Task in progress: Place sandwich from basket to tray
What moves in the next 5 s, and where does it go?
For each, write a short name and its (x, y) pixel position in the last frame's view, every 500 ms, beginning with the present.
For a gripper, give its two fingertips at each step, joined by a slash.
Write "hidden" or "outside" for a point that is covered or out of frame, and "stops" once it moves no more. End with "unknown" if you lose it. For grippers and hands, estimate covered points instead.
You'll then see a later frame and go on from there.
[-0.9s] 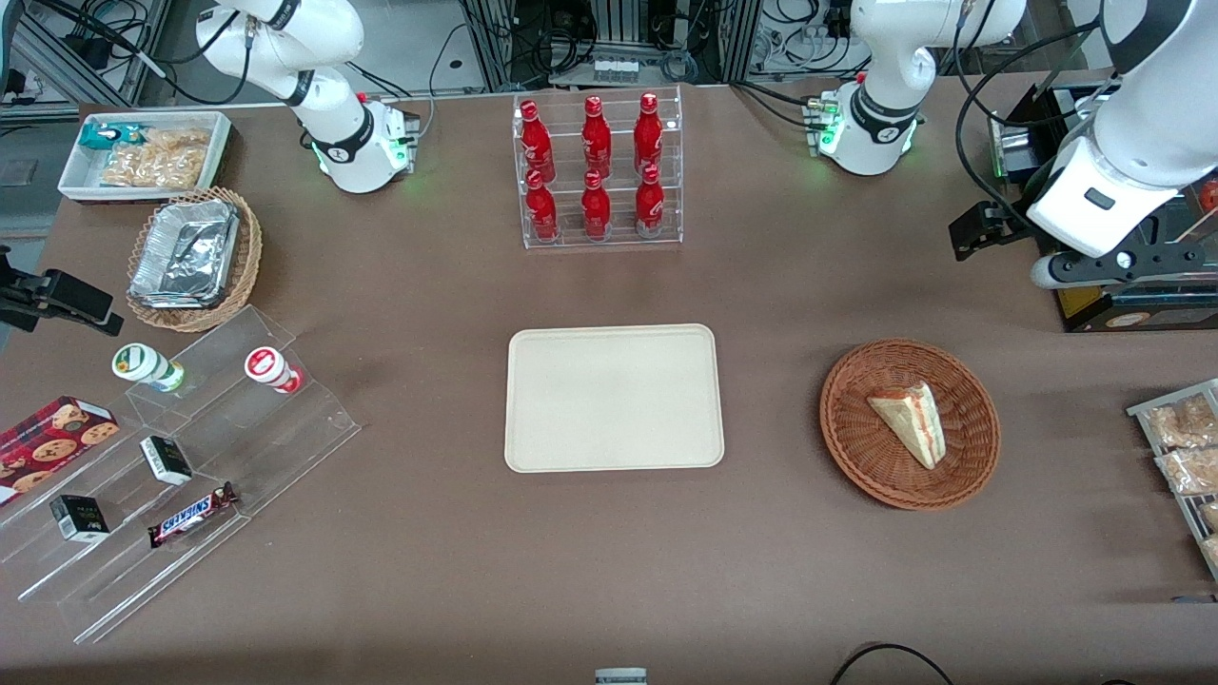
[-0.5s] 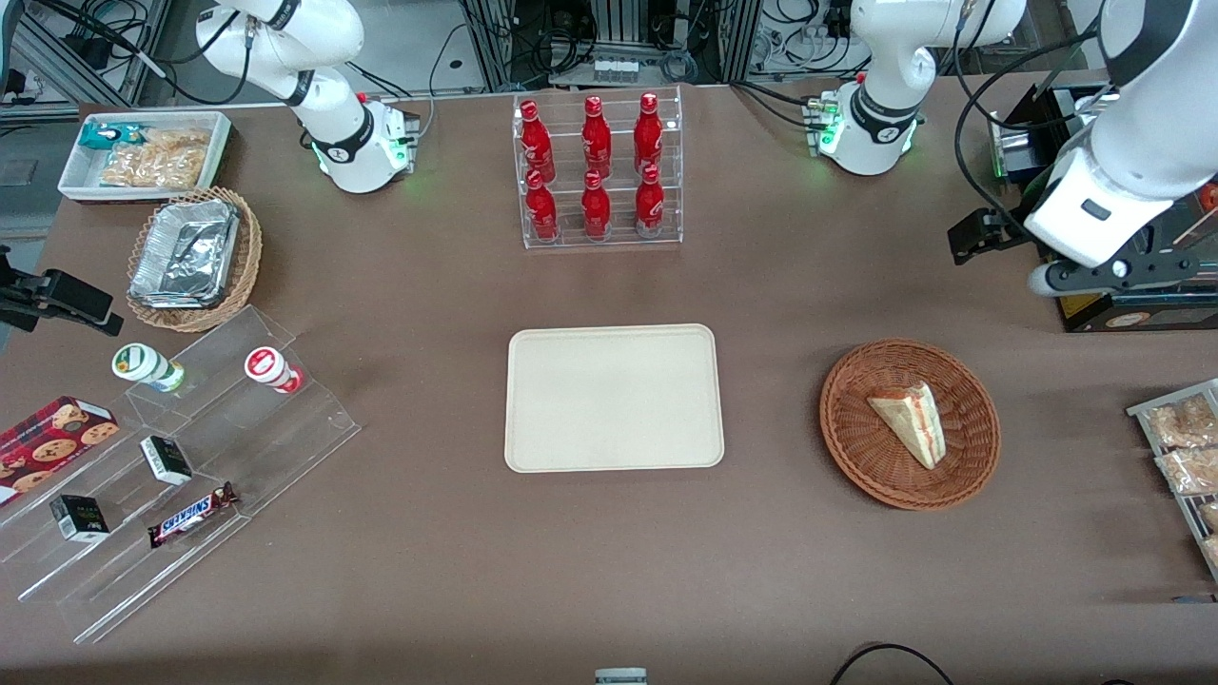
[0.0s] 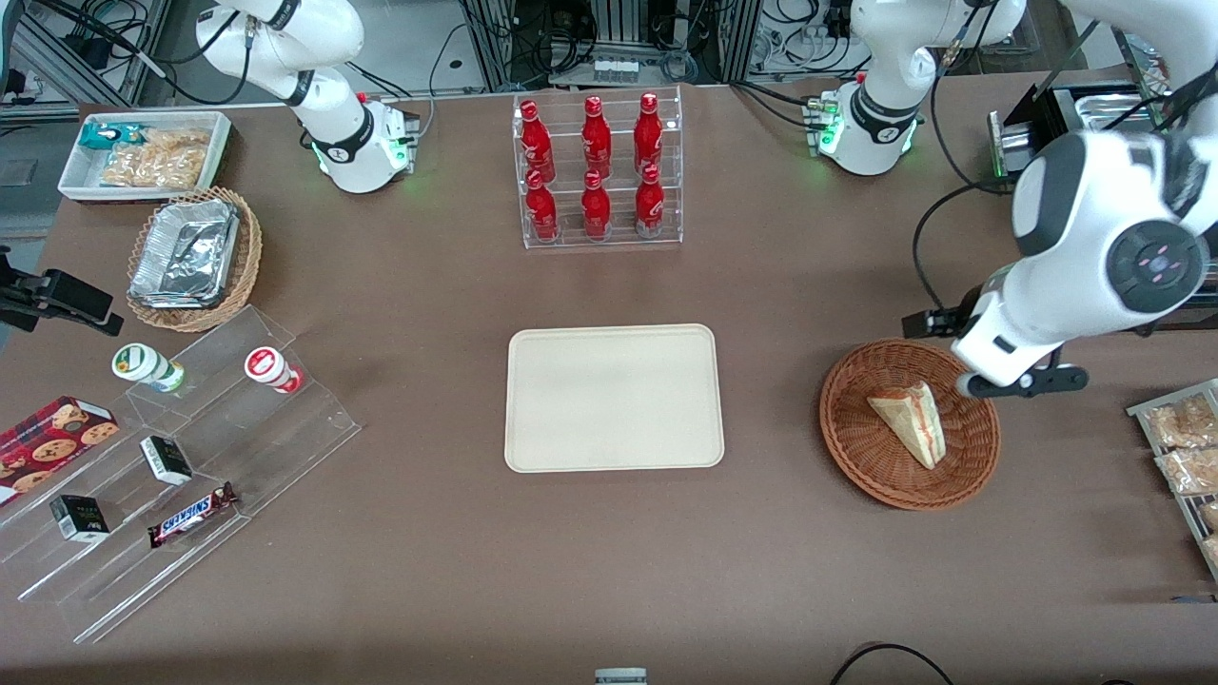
triangular sandwich: (912, 421) (912, 421) (912, 421) (912, 421) (910, 420) (903, 416) (820, 415) (701, 403) (633, 397) (622, 396) (617, 396)
gripper: (915, 331)/(981, 324) (893, 358)/(951, 352) (908, 394)/(955, 370) (900, 425)/(932, 389) (893, 424)/(915, 397) (904, 403)/(913, 396) (819, 390)/(828, 388) (694, 378)/(702, 376) (623, 377)/(630, 376) (614, 376)/(622, 374) (592, 380)/(632, 373)

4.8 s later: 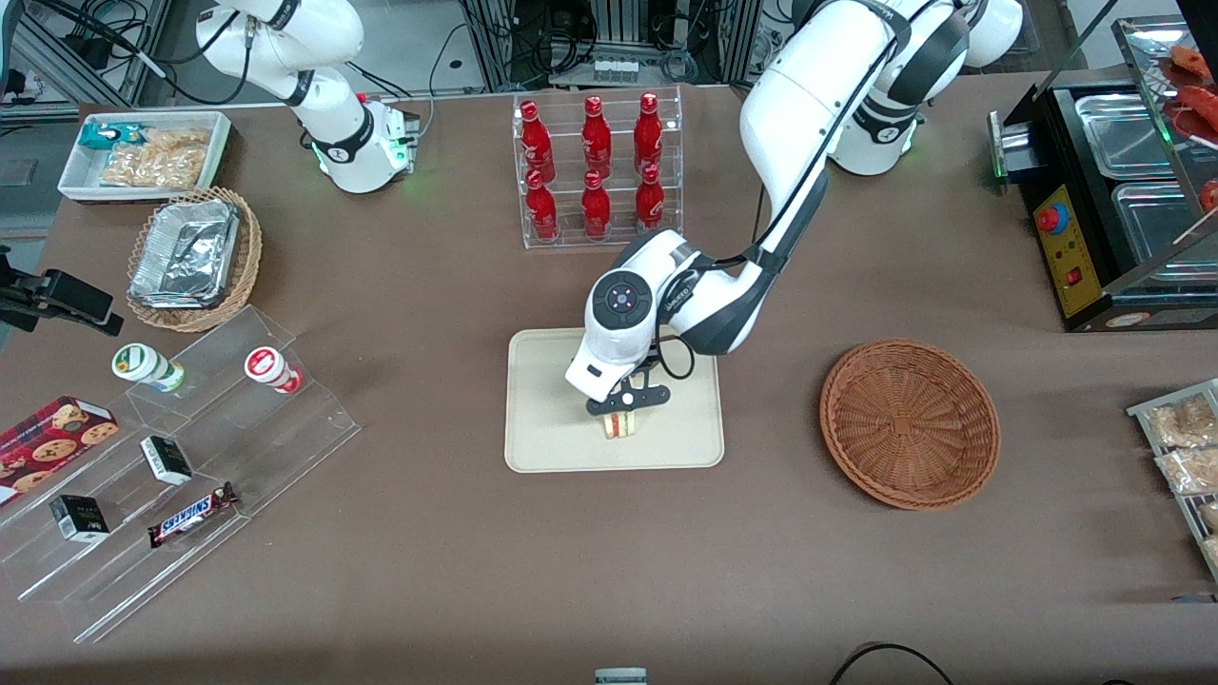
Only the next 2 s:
gripper: (601, 378)/(630, 373) (593, 358)/(648, 348) (677, 351)/(736, 334) (785, 349)/(849, 337) (915, 296)/(986, 295)

